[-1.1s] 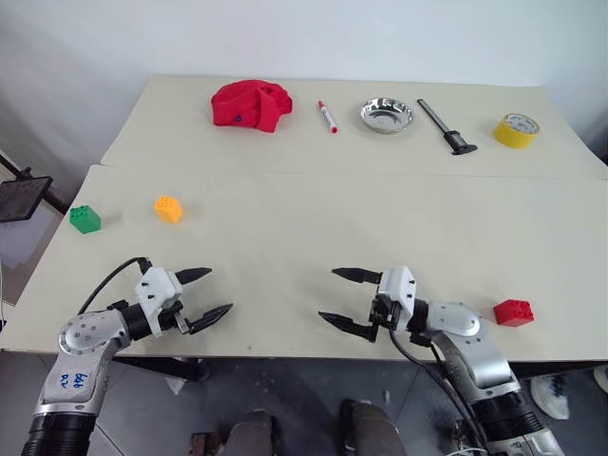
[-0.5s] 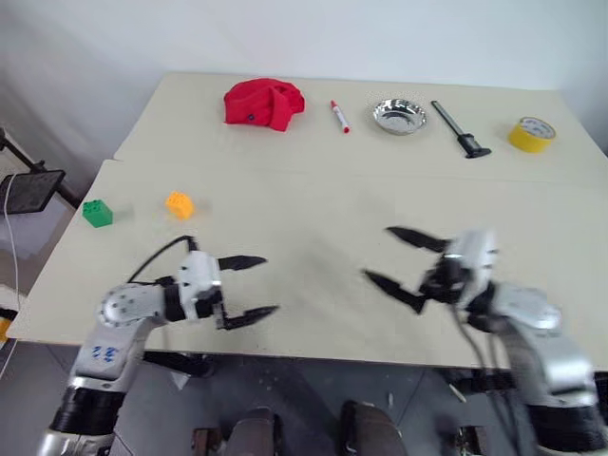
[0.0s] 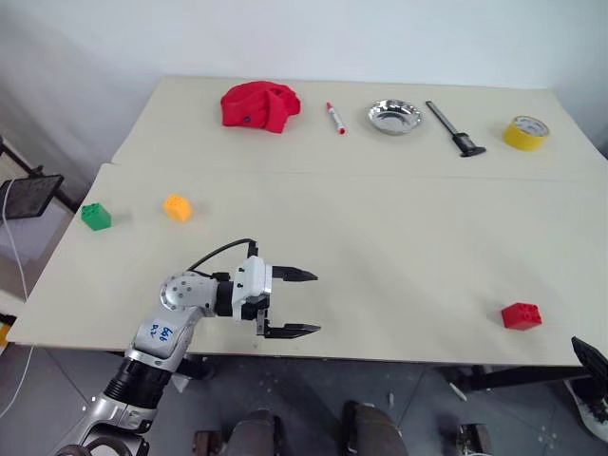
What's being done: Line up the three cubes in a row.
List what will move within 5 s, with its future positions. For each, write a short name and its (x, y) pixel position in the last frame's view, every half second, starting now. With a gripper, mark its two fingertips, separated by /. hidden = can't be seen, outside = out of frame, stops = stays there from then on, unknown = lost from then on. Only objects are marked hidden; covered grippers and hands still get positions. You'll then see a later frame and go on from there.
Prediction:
red cube: (522, 316) (517, 314) (502, 303) (409, 252) (371, 261) (372, 262) (374, 262) (373, 262) (371, 262) stops
green cube: (96, 217) (95, 221) (97, 219) (88, 222) (88, 219) (93, 217) (97, 215) (95, 216) (89, 218) (97, 211) (173, 221)
left gripper: (321, 328)/(318, 277) (324, 318)/(322, 269) (319, 319)/(317, 272) (304, 318)/(297, 272) (290, 325)/(278, 280) (215, 298)/(188, 278) (140, 272)/(99, 276) (105, 221)/(60, 235) (107, 203)/(70, 213) (108, 200)/(84, 205) (179, 220)/(162, 214)
right gripper: (572, 337)/(606, 328) (519, 306)/(564, 300) (481, 310)/(506, 295) (396, 265)/(409, 244) (367, 275)/(372, 250) (360, 282)/(368, 247) (352, 290)/(363, 243) (342, 291)/(353, 239) (334, 290)/(346, 239) (335, 288)/(350, 240) (353, 285)/(370, 239)

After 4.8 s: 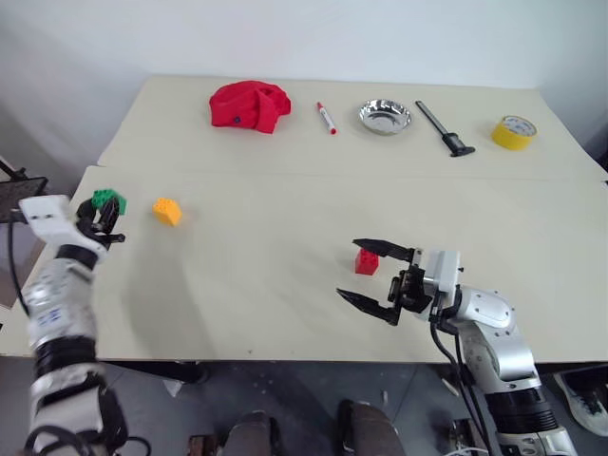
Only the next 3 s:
green cube: (108, 202) (269, 250) (308, 255) (310, 255) (314, 256) (311, 256) (309, 256)
orange cube: (167, 211) (171, 210) (172, 210) (172, 210) (176, 209) (173, 210) (178, 204)
left gripper: (115, 198)/(92, 199) (274, 254)/(267, 238) (263, 261)/(247, 248) (183, 265)/(151, 263) (118, 265)/(72, 272) (154, 234)/(120, 236) (189, 204)/(164, 200)
right gripper: (336, 289)/(352, 241) (378, 280)/(398, 236) (375, 284)/(393, 240) (355, 280)/(373, 233) (340, 277)/(356, 227) (342, 282)/(358, 233) (344, 285)/(360, 238)

